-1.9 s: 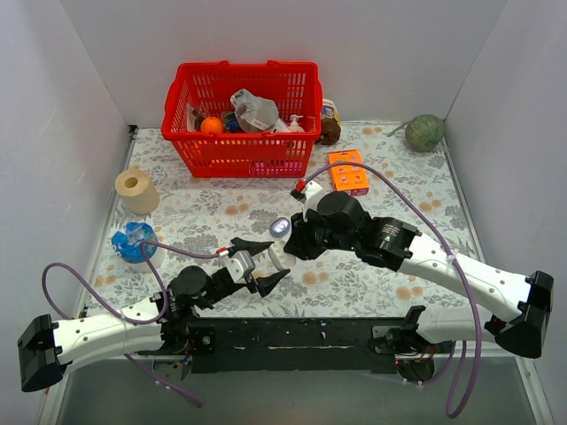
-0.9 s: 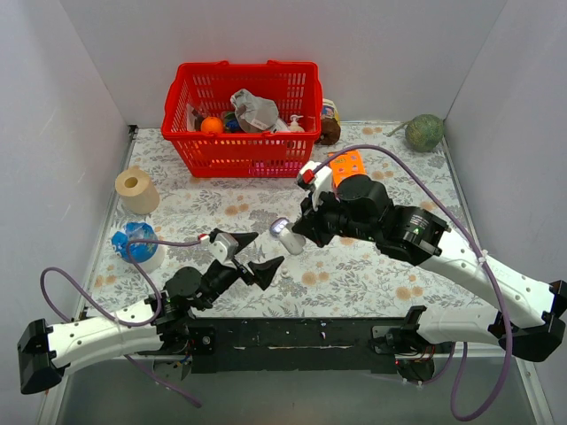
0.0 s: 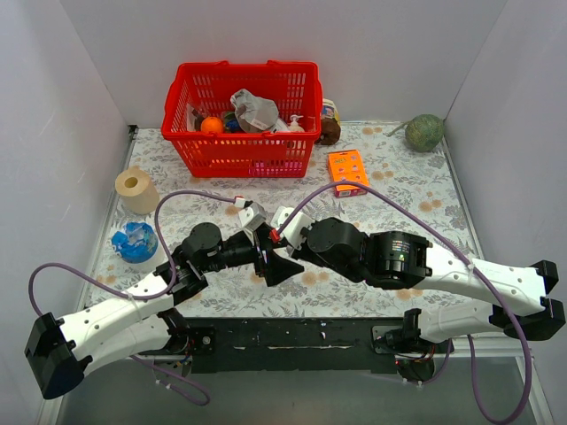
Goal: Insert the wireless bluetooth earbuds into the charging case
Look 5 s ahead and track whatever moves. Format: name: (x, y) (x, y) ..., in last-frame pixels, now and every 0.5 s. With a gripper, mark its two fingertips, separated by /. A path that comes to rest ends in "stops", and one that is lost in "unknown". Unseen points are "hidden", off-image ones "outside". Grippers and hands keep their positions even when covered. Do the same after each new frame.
robot's left gripper: (292, 243)/(303, 267) (297, 243)/(305, 264) (301, 248)/(304, 257) (294, 251)/(297, 259) (263, 266)/(263, 274) stops
robot's right gripper: (300, 235)/(300, 235) (299, 234)/(299, 234) (297, 236)/(297, 236) (286, 240)/(301, 220) (304, 253)/(314, 246) (286, 274)/(295, 267) (274, 276)/(284, 268) (276, 274)/(285, 267) (282, 275)/(290, 269) (284, 274)/(295, 266) (275, 276)/(286, 268)

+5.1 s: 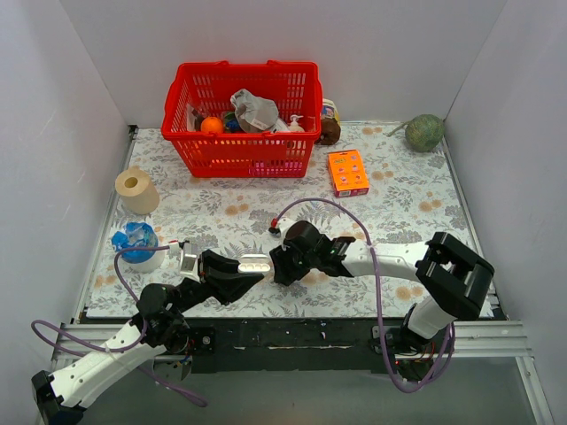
white charging case: (254, 264) (254, 264) (254, 264) (255, 264) (255, 264) (261, 265) (280, 276) (281, 282) (280, 285) (276, 282) (274, 278)
white earbud: hidden hidden hidden hidden hidden (301, 263) (312, 282) (298, 289) (289, 291) hidden hidden
robot's left gripper: (261, 265)/(263, 273) (261, 266)/(263, 273) (261, 266)/(263, 273) (261, 266)/(263, 273) (261, 266)/(263, 273) (266, 267)/(268, 273) (286, 279)/(286, 287) (288, 284)/(287, 294) (287, 288)/(285, 298) (284, 283)/(283, 293) (283, 279)/(282, 289)
robot's right gripper: (275, 278)/(286, 270) (273, 279)/(283, 271) (275, 276)/(285, 269) (282, 273)/(290, 268) (290, 270)/(291, 269) (303, 264)/(303, 264) (319, 283)/(319, 283) (298, 289)/(298, 289) (290, 289)/(290, 289) (288, 286)/(288, 286) (284, 291)/(286, 281)

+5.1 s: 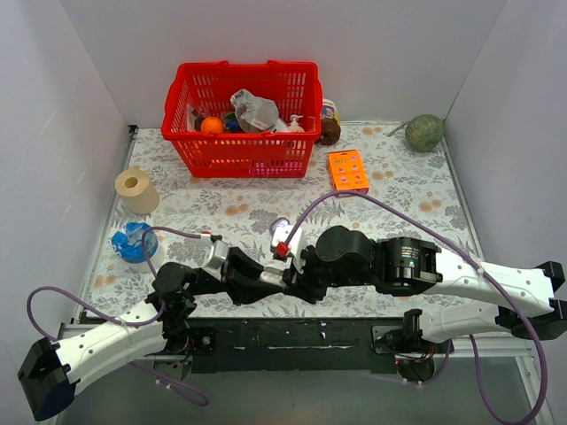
white charging case: (273, 277) (270, 270) (248, 263) stops
robot's left gripper: (283, 277)/(282, 286) (277, 270)/(277, 280) (256, 262)/(257, 272) stops
robot's right gripper: (282, 291)/(286, 278) (310, 259)/(319, 245) (290, 283)/(294, 279) (260, 284)/(266, 277) (264, 284)/(268, 280) (276, 288)/(276, 288) (279, 279)/(279, 279) (284, 261)/(284, 261) (277, 265)/(277, 265) (273, 272)/(273, 272) (277, 261)/(277, 261)

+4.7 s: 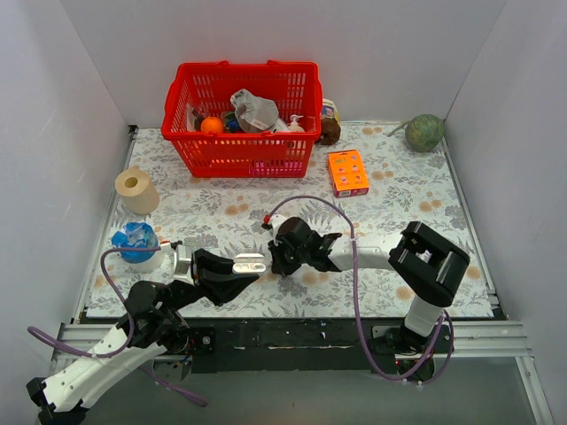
robot's right gripper: (274, 269)/(274, 269) (278, 256)/(278, 256) (284, 250)/(289, 246) (284, 260)/(284, 260) (275, 267)/(275, 267) (267, 262)/(267, 262) (265, 256)/(269, 253) (269, 254)/(274, 249) (276, 245)/(281, 240) (270, 241)/(277, 236) (271, 242)/(277, 238)

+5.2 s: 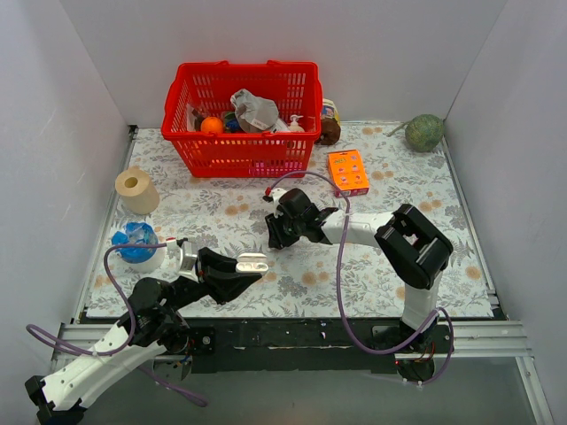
robot's right gripper: (270, 244)/(276, 240) (270, 245)/(275, 242) (275, 246)/(275, 246) (278, 245)/(280, 243) (288, 260)/(288, 260) (289, 267)/(289, 267) (283, 260)/(283, 260) (276, 255)/(276, 255) (278, 255)/(283, 248) (280, 260)/(285, 253) (278, 256)/(284, 249)

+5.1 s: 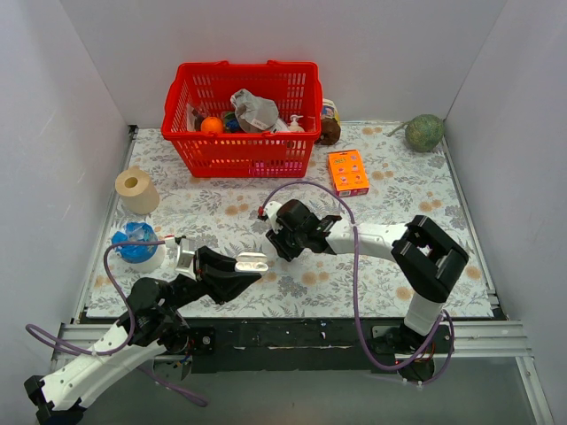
robot's right gripper: (279, 254)/(285, 248) (283, 251)/(286, 246) (283, 246)/(285, 245) (282, 242)/(282, 242) (286, 245)/(286, 245) (284, 246)/(290, 241) (288, 234)/(295, 230) (282, 236)/(289, 232) (282, 239)/(288, 235) (282, 241)/(287, 237) (284, 240)/(284, 240)

